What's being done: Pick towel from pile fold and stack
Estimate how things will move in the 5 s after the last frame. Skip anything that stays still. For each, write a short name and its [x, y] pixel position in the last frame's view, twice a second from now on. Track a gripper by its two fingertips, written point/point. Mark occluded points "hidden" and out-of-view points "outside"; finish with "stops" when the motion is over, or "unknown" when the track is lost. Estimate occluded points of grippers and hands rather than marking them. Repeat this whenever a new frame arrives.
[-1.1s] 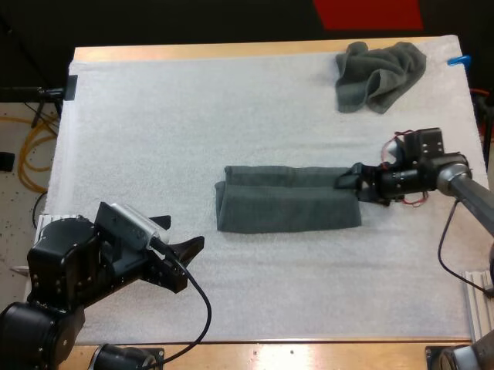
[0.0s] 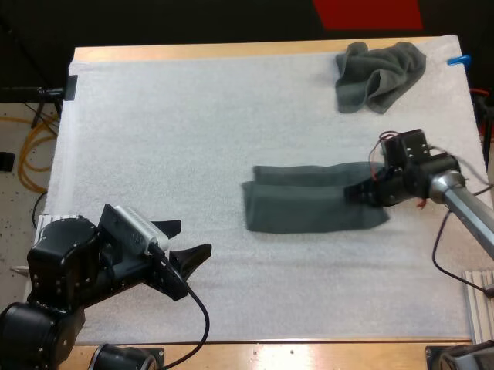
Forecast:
folded dark grey towel: [316, 198] [334, 197] [306, 198] [305, 197] [302, 198] [300, 199] [300, 199] [300, 199] [301, 199] [263, 200] [215, 201]
robot's left gripper: [181, 230]/[207, 248] [182, 230]/[208, 249] [188, 243]/[212, 259] [188, 243]/[212, 260] [188, 244]/[212, 260] [168, 222]/[201, 233] [206, 184]/[235, 187] [256, 191]/[284, 187] [276, 209]/[301, 202] [305, 217]/[330, 213] [280, 216]/[282, 216]
robot's right gripper: [369, 195]/[370, 194] [372, 194]/[374, 194] [305, 195]/[306, 195] [291, 189]/[306, 186] [277, 192]/[298, 185] [276, 183]/[298, 169] [338, 180]/[371, 154] [373, 208]/[409, 184] [374, 209]/[410, 185] [375, 207]/[412, 184] [378, 215]/[414, 191]

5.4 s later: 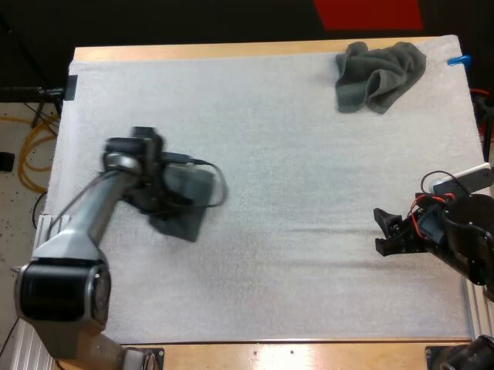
folded dark grey towel: [177, 202] [126, 210] stops
robot's left gripper: [171, 207]/[173, 207] [113, 217]/[123, 215] [84, 191]/[113, 183] [108, 166]/[136, 161] [114, 138]/[146, 138] [93, 158]/[130, 162] [101, 179]/[140, 189] [66, 250]/[109, 256] [73, 316]/[113, 320] [78, 277]/[117, 279] [96, 269]/[132, 271]
robot's right gripper: [378, 215]/[414, 191] [378, 214]/[414, 190] [377, 213]/[414, 190] [377, 213]/[414, 190] [369, 211]/[405, 189] [388, 174]/[426, 159] [457, 199]/outside [475, 238]/outside [477, 270]/outside [473, 252]/outside [458, 260]/outside

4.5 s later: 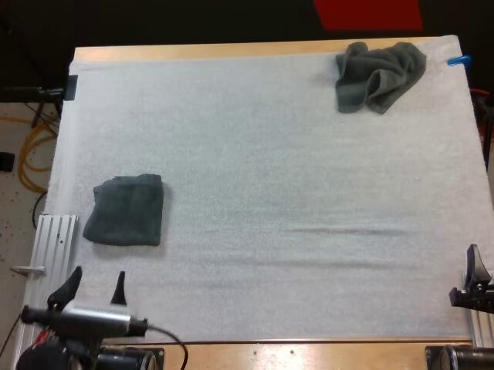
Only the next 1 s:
robot's left gripper: [78, 277]/[117, 279] [96, 269]/[132, 271] [96, 269]/[132, 271]
robot's right gripper: [473, 252]/outside [458, 260]/outside [458, 260]/outside

